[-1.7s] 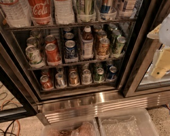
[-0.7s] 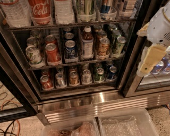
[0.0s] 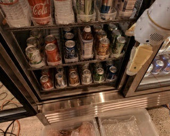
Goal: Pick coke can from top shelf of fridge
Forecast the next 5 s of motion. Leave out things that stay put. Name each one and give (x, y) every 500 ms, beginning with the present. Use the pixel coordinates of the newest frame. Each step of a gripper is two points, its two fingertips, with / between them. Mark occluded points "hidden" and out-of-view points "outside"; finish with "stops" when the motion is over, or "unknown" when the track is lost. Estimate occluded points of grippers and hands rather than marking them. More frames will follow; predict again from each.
robot gripper: (129, 74)/(125, 33) (125, 70)/(124, 30) (116, 66)/(116, 29) (109, 62)/(104, 27) (107, 61)/(100, 26) (103, 62)/(97, 24) (93, 61)/(94, 21) (85, 60)/(92, 18) (84, 58)/(93, 17) (77, 56)/(88, 14) (65, 54)/(78, 12)

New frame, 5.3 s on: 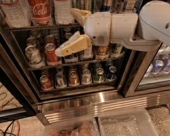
robot gripper: (57, 53)/(71, 11) (47, 52)/(62, 11) (45, 51)/(62, 10) (36, 48)/(55, 10) (29, 44)/(50, 8) (28, 43)/(49, 7) (30, 44)/(50, 11) (25, 43)/(48, 9) (18, 40)/(46, 8) (20, 38)/(49, 10) (22, 36)/(52, 11)

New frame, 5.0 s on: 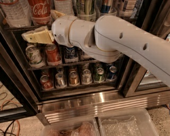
robot gripper: (22, 36)/(52, 11) (24, 34)/(55, 9) (21, 34)/(51, 8) (21, 29)/(49, 4) (22, 25)/(48, 2) (22, 23)/(48, 1) (22, 20)/(48, 0) (20, 18)/(47, 0) (25, 14)/(46, 0) (28, 11)/(45, 0) (28, 11)/(46, 0)

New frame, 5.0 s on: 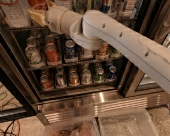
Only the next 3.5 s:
red Coca-Cola can: (38, 5) (38, 5) (38, 5) (33, 2) (25, 5) (28, 18) (35, 27) (38, 29)
robot gripper: (28, 11)/(46, 0) (28, 11)/(46, 0) (28, 11)/(46, 0) (22, 8)/(41, 0) (15, 12)/(32, 0) (18, 26)/(34, 10) (25, 35)/(40, 16) (28, 37)/(43, 19)

